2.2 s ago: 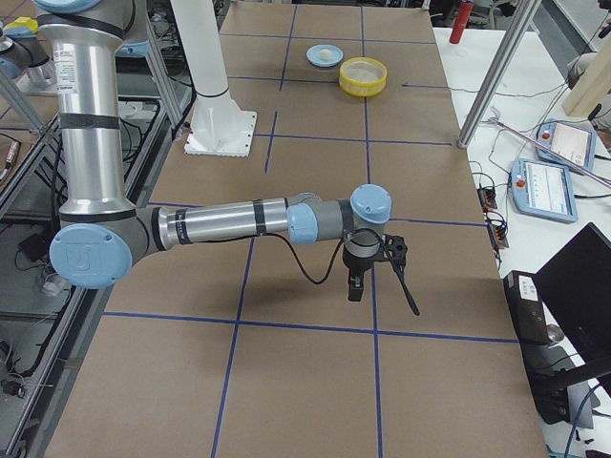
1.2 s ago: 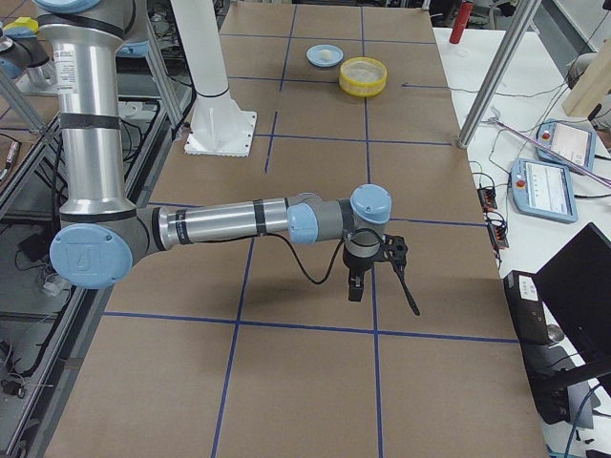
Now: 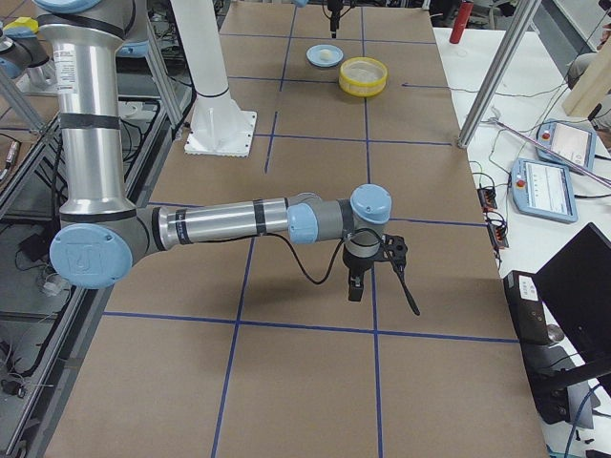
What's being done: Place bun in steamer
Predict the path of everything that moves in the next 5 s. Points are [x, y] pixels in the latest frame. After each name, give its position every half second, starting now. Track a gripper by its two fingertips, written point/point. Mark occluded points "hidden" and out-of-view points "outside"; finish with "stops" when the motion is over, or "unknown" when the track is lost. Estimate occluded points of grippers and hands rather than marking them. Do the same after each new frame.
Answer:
white bun: [326, 54] [326, 54] [326, 54] [326, 54] [326, 54] [326, 53] [326, 52] [333, 39] [351, 21] [364, 23] [364, 48]
left gripper: [333, 38]/[334, 34] [328, 49]/[329, 45] [326, 52]/[327, 48] [323, 57]/[324, 52] [324, 59]/[324, 53] [324, 58]/[324, 52] [324, 56]/[324, 51] [331, 42]/[331, 37] [349, 24]/[349, 19] [361, 27]/[362, 22] [362, 52]/[362, 46]

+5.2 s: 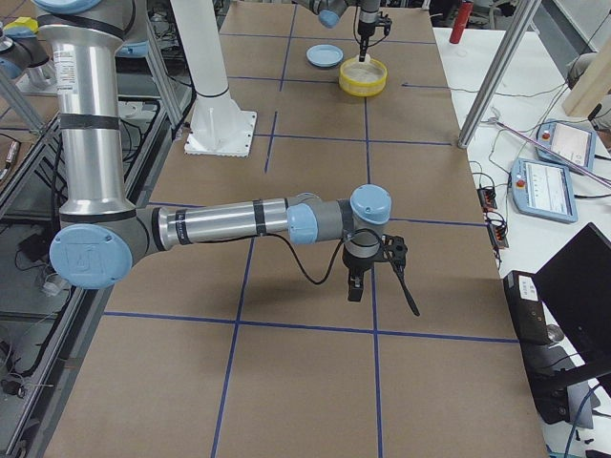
white bun: [364, 58] [362, 66] [359, 74] stops
left gripper: [362, 62]/[362, 56] [361, 69]/[361, 65] [358, 76]/[358, 72] [358, 77]/[359, 72] [360, 69]/[361, 64] [364, 50]/[365, 45] outside outside outside outside outside

